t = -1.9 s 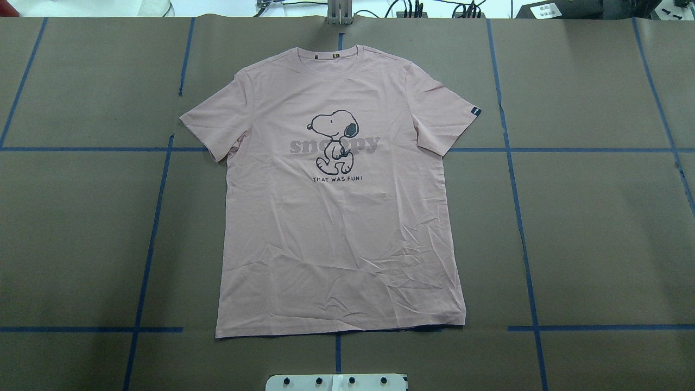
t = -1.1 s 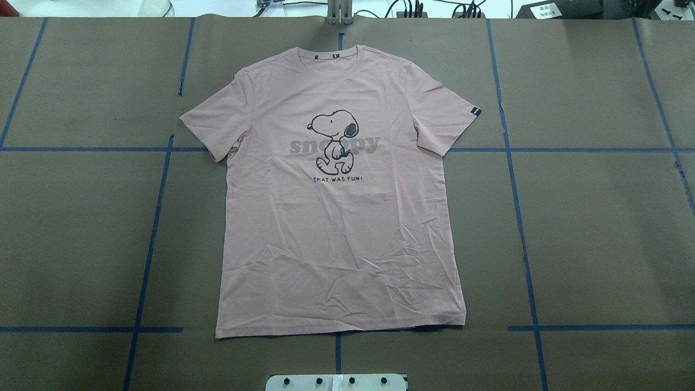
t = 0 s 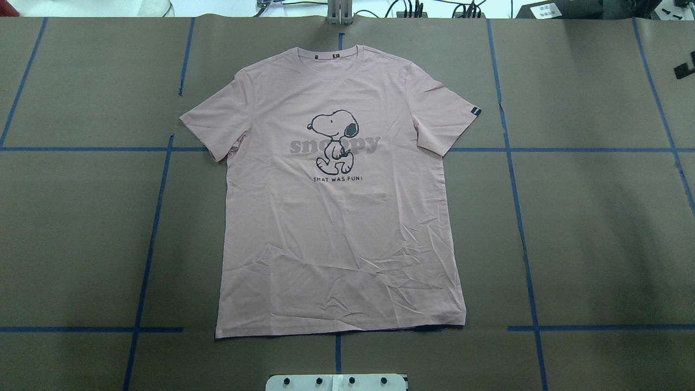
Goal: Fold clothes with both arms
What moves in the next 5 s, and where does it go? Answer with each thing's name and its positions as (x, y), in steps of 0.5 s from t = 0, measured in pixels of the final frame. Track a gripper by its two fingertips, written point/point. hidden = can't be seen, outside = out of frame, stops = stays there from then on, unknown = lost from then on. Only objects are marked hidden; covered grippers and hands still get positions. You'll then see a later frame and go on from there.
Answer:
robot's right gripper: (678, 77)/outside (547, 84)/(585, 82) (484, 98)/(517, 99) (471, 106)/(498, 107) (467, 109)/(490, 110) (463, 110)/(482, 110) (466, 111)/(484, 112) (471, 109)/(472, 109) (436, 96)/(437, 96) (394, 102)/(395, 103) (372, 97)/(397, 103)

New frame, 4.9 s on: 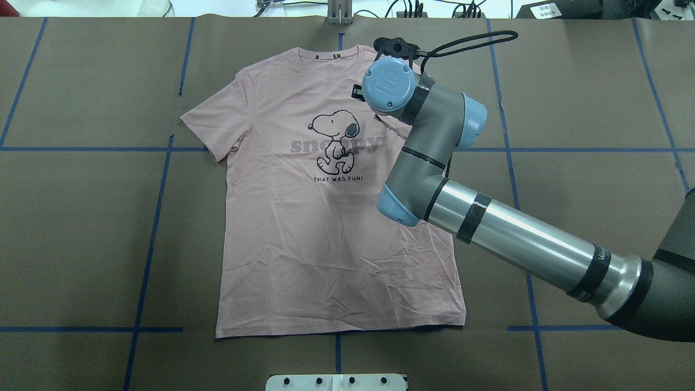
robot's left gripper: outside outside/(23, 77) (71, 62)/(96, 68) (152, 90)/(173, 92) (176, 112)/(193, 113) (178, 115)/(194, 116) (184, 118)/(195, 119) (197, 115)/(197, 115) (230, 99)/(231, 99) (269, 101)/(270, 101) (275, 106)/(282, 105)
robot's right gripper: (375, 100)/(394, 104) (399, 79)/(438, 81) (491, 69)/(530, 63) (537, 84)/(573, 76) stops

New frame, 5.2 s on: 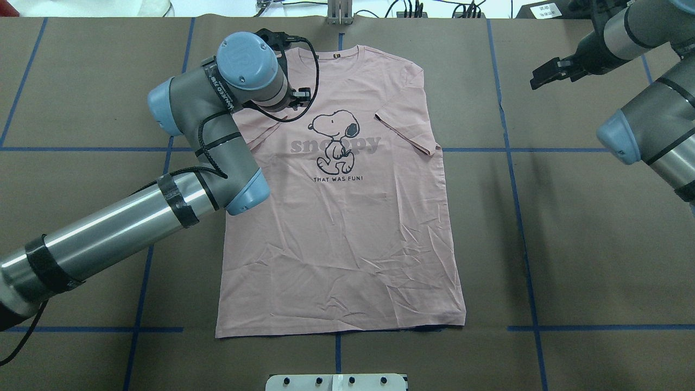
robot's left gripper: (274, 108)/(294, 107) (259, 135)/(299, 136) (252, 217)/(293, 219) (232, 294)/(267, 291) (214, 325)/(242, 323) (216, 332)/(238, 330) (228, 330)/(229, 330) (230, 330)/(231, 330) stops
robot's right gripper: (530, 87)/(566, 80) (464, 136)/(502, 138) (438, 245)/(481, 252) (443, 290)/(485, 296) (443, 291)/(485, 298) (443, 291)/(485, 298) (444, 292)/(484, 299) (449, 301)/(480, 308) (448, 306)/(476, 312) (446, 309)/(471, 314) (445, 312)/(469, 317)

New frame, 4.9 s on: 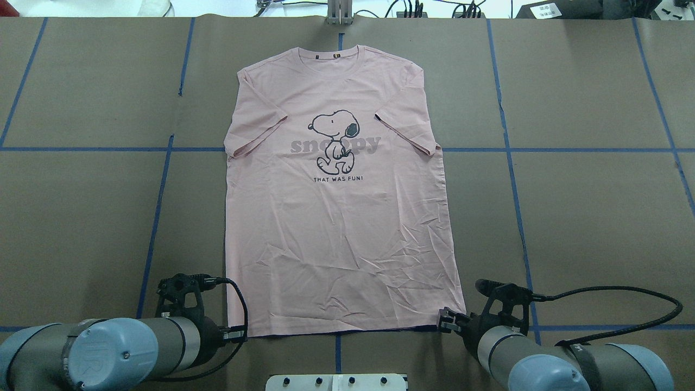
pink Snoopy T-shirt: (337, 198) (337, 198) (337, 198) (337, 204) (331, 234) (326, 250) (325, 228) (322, 200) (321, 195) (319, 193) (317, 190)
robot's left gripper: (234, 332)/(235, 332) (235, 332)/(235, 332) (235, 334)/(236, 333) (236, 335)/(237, 335) (212, 363)/(213, 363) (184, 362)/(186, 361) (196, 274)/(198, 274) (197, 203)/(198, 203) (203, 174)/(204, 174) (208, 148)/(209, 148) (206, 139)/(207, 139)
robot's right gripper: (445, 312)/(469, 317) (447, 314)/(467, 318) (455, 315)/(460, 316) (460, 313)/(460, 313) (484, 320)/(485, 320) (512, 318)/(512, 318) (461, 244)/(462, 245) (449, 167)/(449, 168) (438, 144)/(438, 144) (421, 123)/(422, 123) (410, 118)/(411, 119)

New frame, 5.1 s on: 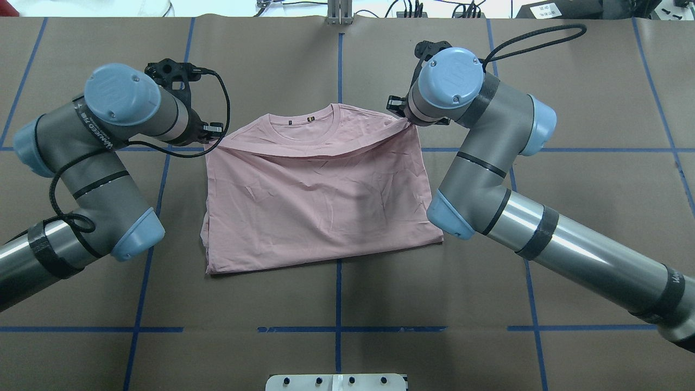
pink Snoopy T-shirt: (317, 190) (316, 188) (316, 188) (316, 188) (316, 188) (316, 188) (316, 188) (315, 188) (309, 187) (285, 173) (258, 150)
robot's left gripper: (206, 139)/(207, 139) (202, 139)/(203, 139) (184, 142)/(206, 145) (171, 190)/(211, 190) (198, 230)/(222, 226) (197, 242)/(221, 238) (202, 251)/(222, 248) (211, 262)/(224, 261) (200, 248)/(200, 248) (166, 166)/(166, 166) (154, 87)/(155, 87)
robot's right gripper: (411, 119)/(411, 119) (416, 124)/(417, 124) (409, 111)/(433, 115) (427, 116)/(467, 120) (430, 119)/(469, 123) (430, 119)/(470, 123) (431, 120)/(470, 124) (431, 120)/(470, 124) (430, 122)/(469, 126) (427, 124)/(467, 129) (426, 125)/(465, 130)

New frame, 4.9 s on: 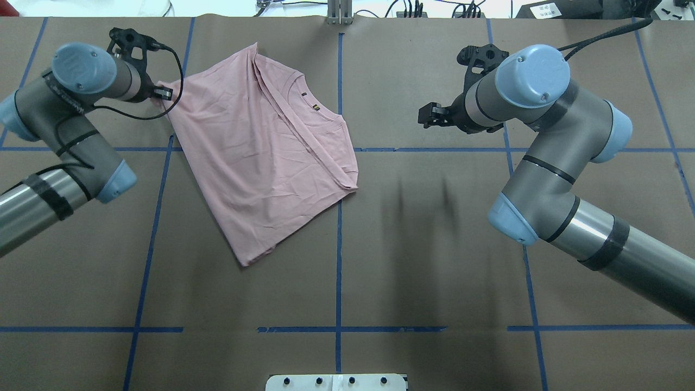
pink Snoopy T-shirt: (261, 151) (247, 143) (238, 138) (238, 138) (238, 138) (238, 138) (238, 138) (238, 138) (271, 160) (315, 201) (320, 211)
robot's left gripper: (158, 95)/(158, 95) (121, 54)/(134, 60) (100, 45)/(135, 61) (99, 55)/(134, 68) (101, 58)/(136, 70) (101, 59)/(136, 71) (101, 59)/(136, 72) (101, 59)/(136, 71) (104, 58)/(139, 70) (116, 67)/(151, 79) (128, 72)/(162, 85)
robot's right gripper: (426, 125)/(465, 130) (411, 130)/(450, 137) (353, 132)/(382, 144) (316, 147)/(342, 157) (320, 156)/(342, 163) (322, 163)/(340, 169) (325, 166)/(335, 169) (329, 166)/(330, 167) (364, 184)/(365, 185) (390, 261)/(390, 261) (388, 281)/(402, 282)

